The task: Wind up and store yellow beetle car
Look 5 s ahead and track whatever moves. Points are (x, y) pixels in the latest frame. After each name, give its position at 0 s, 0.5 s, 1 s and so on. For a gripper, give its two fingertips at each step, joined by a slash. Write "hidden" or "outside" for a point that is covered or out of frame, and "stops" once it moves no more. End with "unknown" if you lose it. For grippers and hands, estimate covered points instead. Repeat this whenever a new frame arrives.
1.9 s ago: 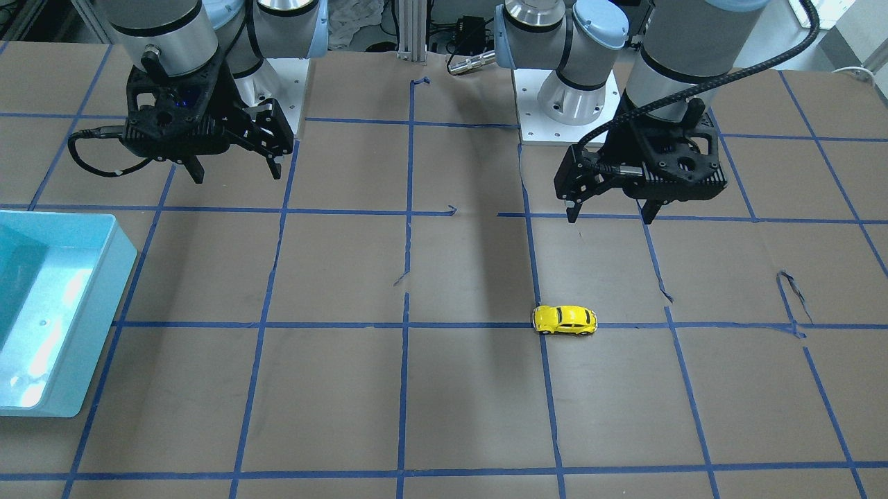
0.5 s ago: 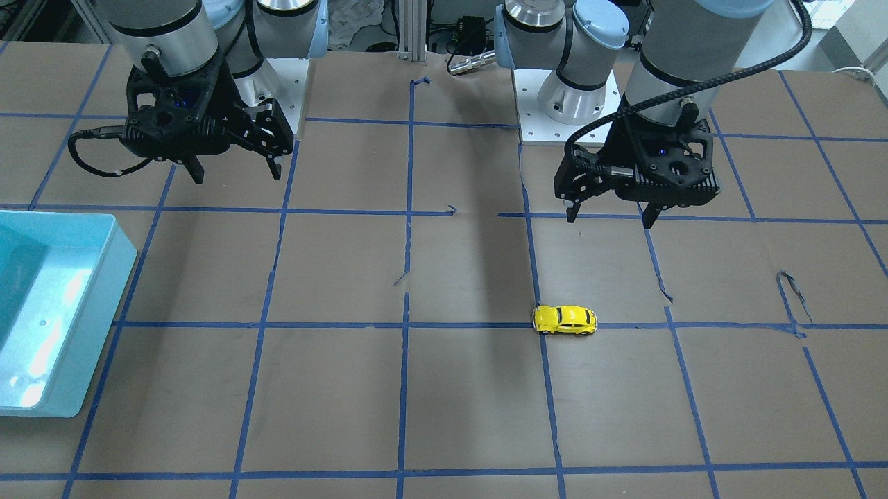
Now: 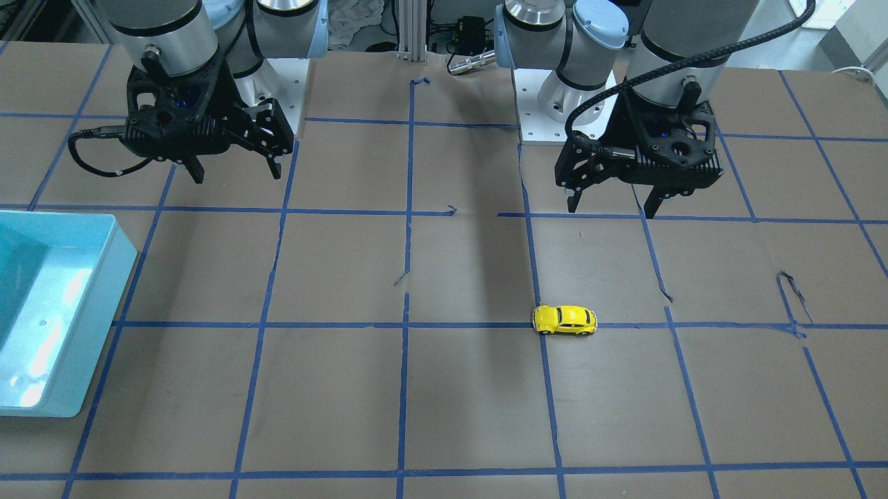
robot's left gripper: (644, 213)/(574, 208) (644, 213)/(574, 208) (638, 222)/(569, 214) (624, 223)/(556, 212) (618, 233)/(552, 220) (605, 266)/(549, 242) (579, 313)/(541, 278) (575, 326)/(556, 283) (572, 326)/(562, 283) (572, 328)/(564, 286) (570, 333)/(563, 295)

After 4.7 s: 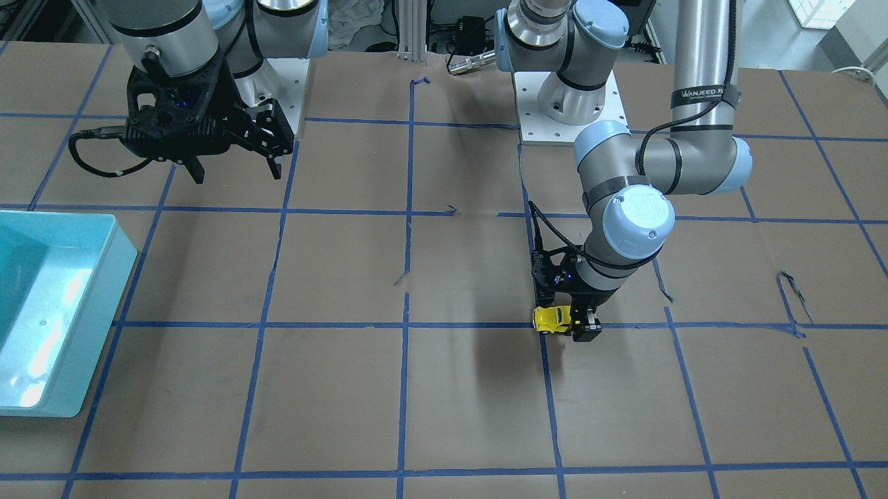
yellow beetle toy car: (565, 320) (566, 321) (571, 322) (602, 322) (624, 321) (612, 321) (544, 322) (361, 328) (215, 333) (150, 335) (150, 335)
robot's left gripper: (571, 331)/(563, 290) (570, 333)/(564, 299) (571, 328)/(569, 309) (599, 329)/(596, 310) (635, 326)/(631, 307) (652, 326)/(647, 305) (657, 330)/(648, 299) (624, 312)/(610, 281) (592, 265)/(567, 235) (609, 227)/(567, 207) (623, 216)/(570, 207)
robot's right gripper: (276, 175)/(206, 179) (276, 175)/(206, 179) (276, 175)/(206, 179) (276, 175)/(206, 179) (276, 175)/(207, 178) (277, 174)/(207, 178) (277, 174)/(207, 178) (277, 174)/(207, 178) (274, 174)/(203, 178) (270, 176)/(199, 180) (276, 200)/(208, 205)

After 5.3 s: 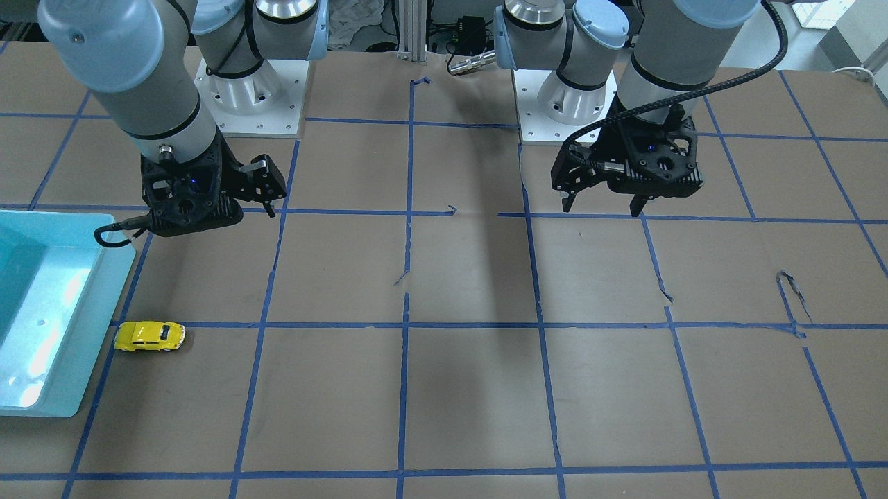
yellow beetle toy car: (150, 335) (150, 335) (150, 335) (150, 335) (150, 335) (150, 335) (142, 335) (118, 334) (68, 327) (17, 314) (25, 309)
robot's right gripper: (271, 212)/(206, 224) (248, 243)/(196, 279) (194, 265)/(161, 314) (150, 302)/(128, 353) (158, 314)/(140, 362) (163, 316)/(152, 349) (158, 326)/(151, 350) (141, 335)/(132, 361) (67, 309)/(55, 335) (20, 301)/(9, 326) (36, 297)/(25, 320)

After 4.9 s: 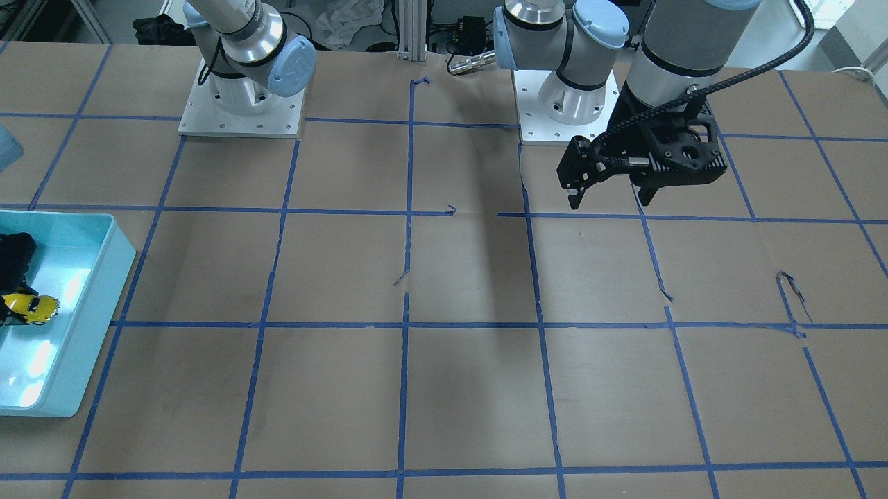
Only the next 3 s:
robot's right gripper: (32, 297)/(22, 320) (38, 289)/(21, 323) (41, 249)/(2, 298) (86, 222)/(28, 271) (183, 209)/(114, 244) (233, 194)/(158, 208) (247, 193)/(173, 198)

